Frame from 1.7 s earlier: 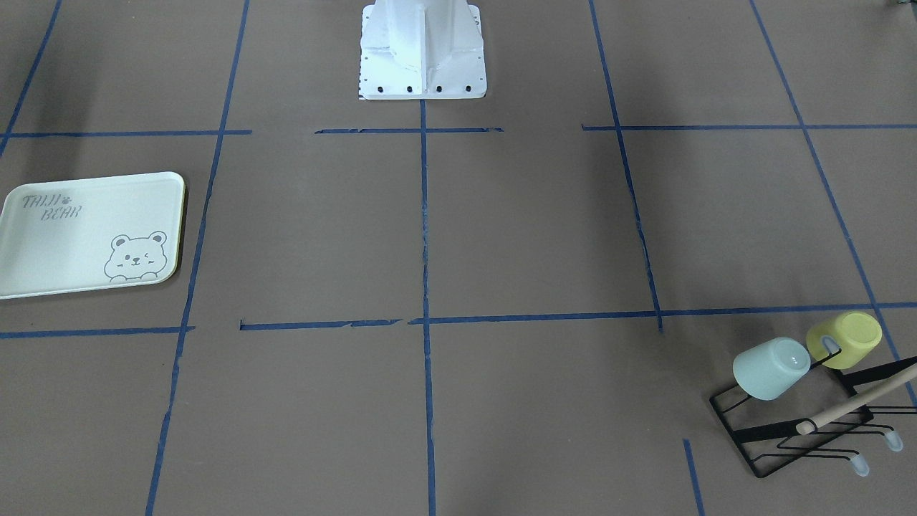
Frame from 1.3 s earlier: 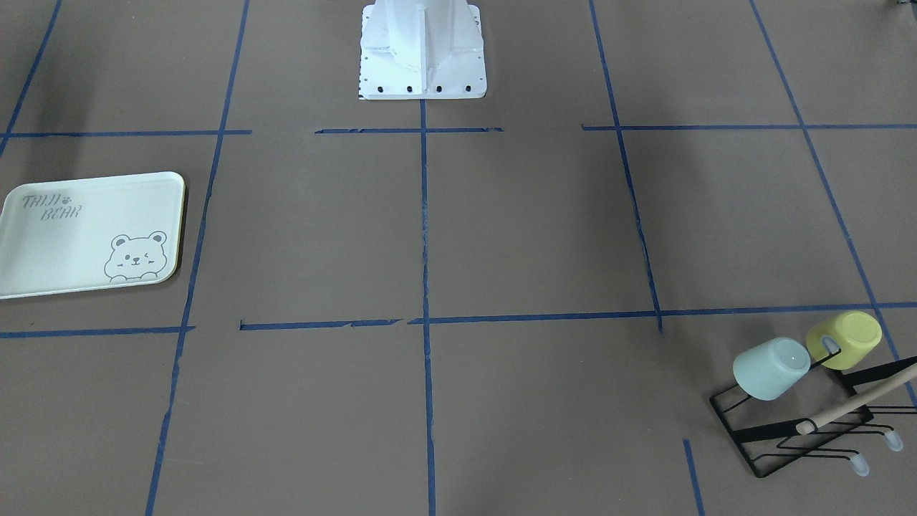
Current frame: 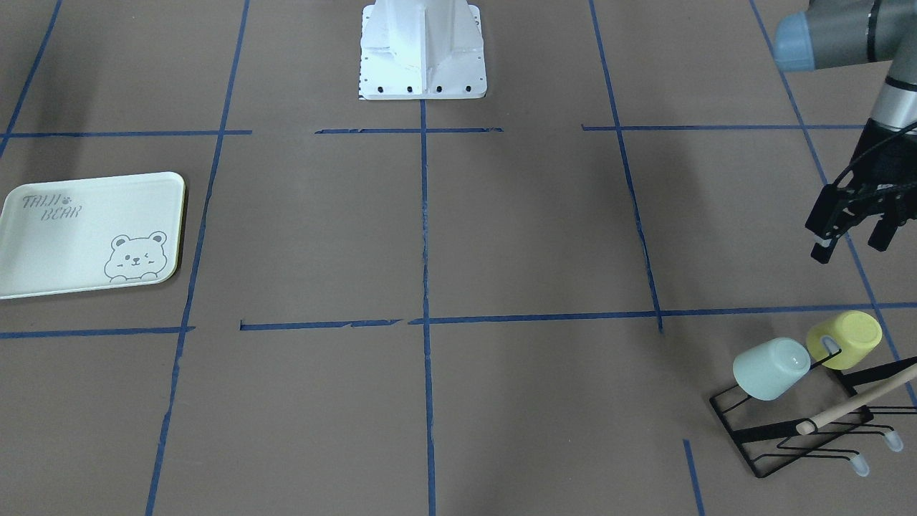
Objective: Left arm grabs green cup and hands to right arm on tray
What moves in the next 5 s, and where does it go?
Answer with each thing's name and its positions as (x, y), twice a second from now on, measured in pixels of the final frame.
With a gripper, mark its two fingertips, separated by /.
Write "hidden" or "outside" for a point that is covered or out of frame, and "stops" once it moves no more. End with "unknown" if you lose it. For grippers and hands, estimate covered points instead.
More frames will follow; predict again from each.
robot's left gripper: (874, 249)/(821, 260) (846, 291)/(794, 308) (833, 312)/(780, 330) (823, 334)/(771, 352) (817, 347)/(766, 364) (812, 358)/(762, 374) (805, 359)/(755, 375) (803, 360)/(753, 376) (803, 361)/(753, 377) (799, 365)/(751, 381) (796, 368)/(752, 381)

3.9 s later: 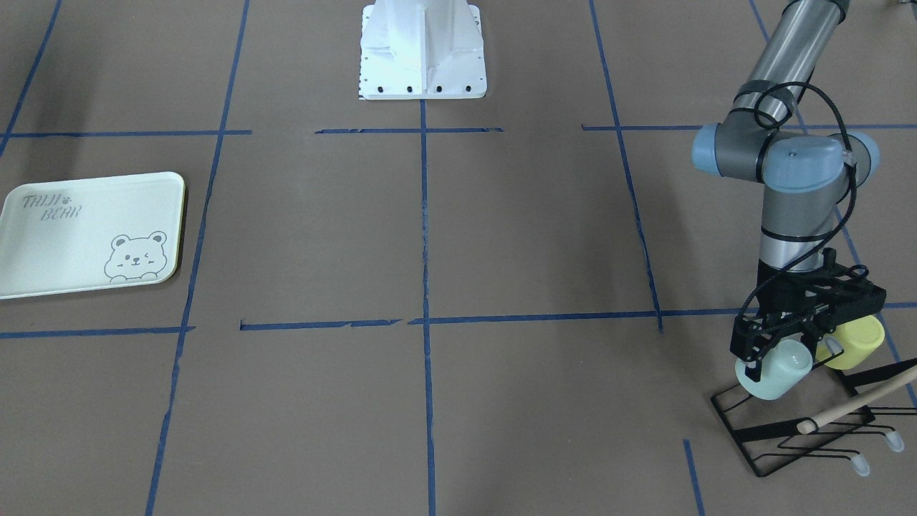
pale green cup: (774, 368) (771, 369) (767, 370) (767, 369) (768, 367) (771, 364) (775, 359) (784, 348) (796, 335) (808, 321) (732, 277)
robot's left gripper: (804, 361)/(754, 377) (800, 364)/(751, 380) (797, 367)/(752, 381) (798, 368)/(753, 381) (799, 367)/(754, 380) (796, 370)/(758, 380) (800, 364)/(762, 373) (835, 352)/(795, 361) (894, 341)/(851, 349) (874, 322)/(841, 330) (758, 300)/(734, 306)

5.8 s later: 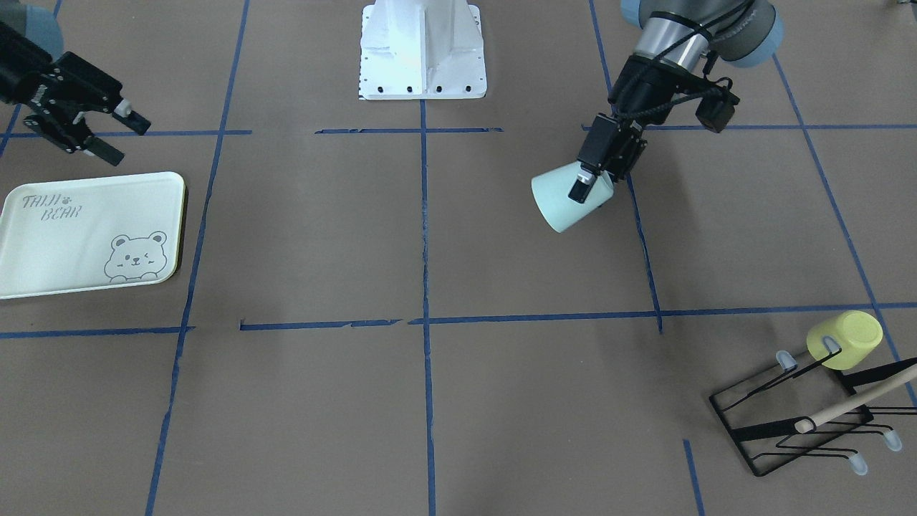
pale green cup: (572, 195) (524, 143) (475, 92) (432, 46) (430, 48) stops
robot's left gripper: (591, 203)/(576, 199) (501, 125)/(490, 108) (460, 79)/(453, 56) (440, 73)/(434, 49) (436, 76)/(430, 52) stops
robot's right gripper: (145, 132)/(121, 161) (244, 53)/(236, 101) outside/(314, 46) outside/(344, 29) (371, 2)/(375, 48) (398, 6)/(399, 52) (412, 12)/(411, 57) (419, 17)/(417, 57) (428, 16)/(426, 46) stops

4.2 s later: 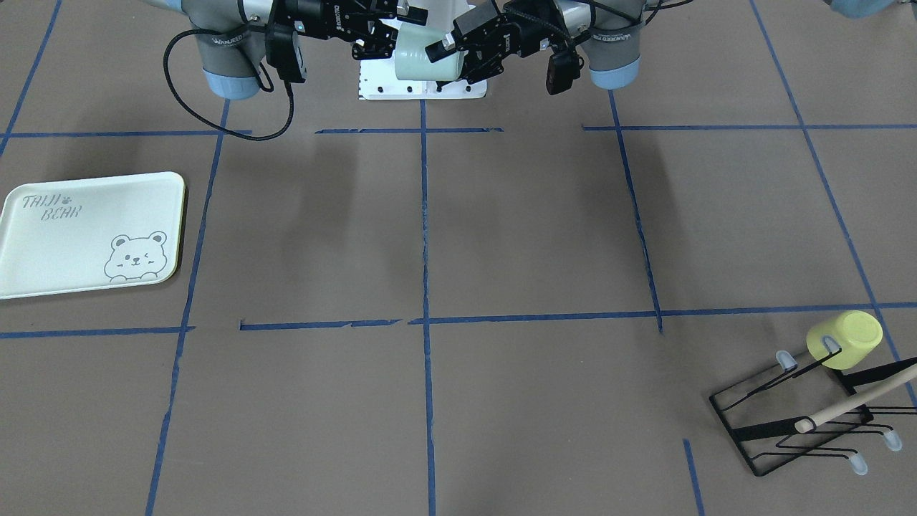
pale green cup: (427, 52) (427, 52) (427, 52) (426, 51) (426, 49) (426, 46) (415, 75) (401, 111) (369, 136) (317, 151) (188, 171)
robot's left gripper: (436, 79)/(429, 56) (435, 78)/(429, 55) (435, 78)/(429, 54) (434, 77)/(428, 54) (441, 81)/(432, 47) (444, 84)/(436, 49) (459, 109)/(452, 75) (504, 183)/(485, 164) (619, 219)/(584, 214) (770, 209)/(720, 203) outside/(875, 154)
robot's right gripper: (429, 17)/(427, 44) (430, 22)/(428, 44) (430, 25)/(428, 44) (431, 33)/(430, 38) (431, 33)/(431, 35) (431, 29)/(431, 31) (431, 22)/(431, 24) (426, 63)/(425, 64) (385, 137)/(384, 138) (319, 148)/(316, 149) (192, 168)/(189, 168)

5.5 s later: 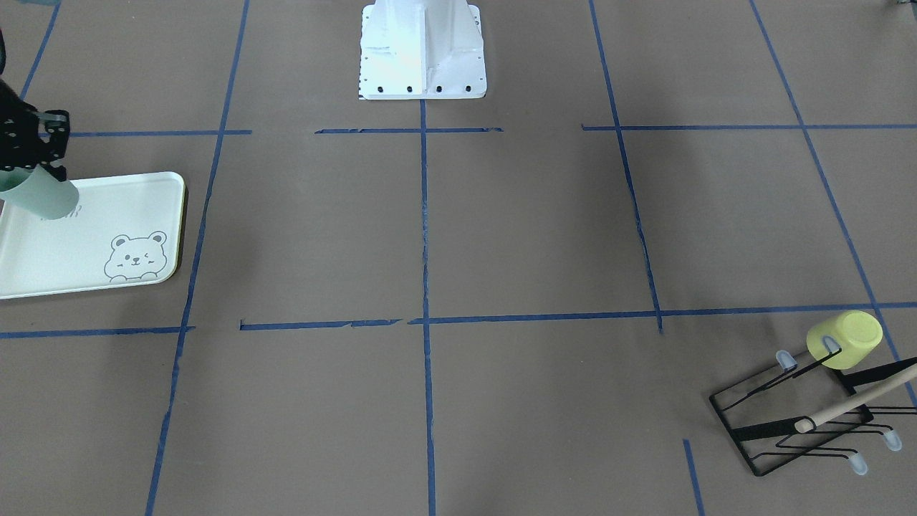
pale green cup: (39, 192) (13, 206) (34, 215) (57, 220) (69, 223) stops
robot's right gripper: (64, 176)/(61, 177) (22, 186)/(19, 186) (69, 210)/(66, 211) (88, 214)/(86, 214) (98, 218)/(96, 218) (103, 222)/(99, 223) (124, 214)/(79, 222) (90, 190)/(28, 200) outside outside outside

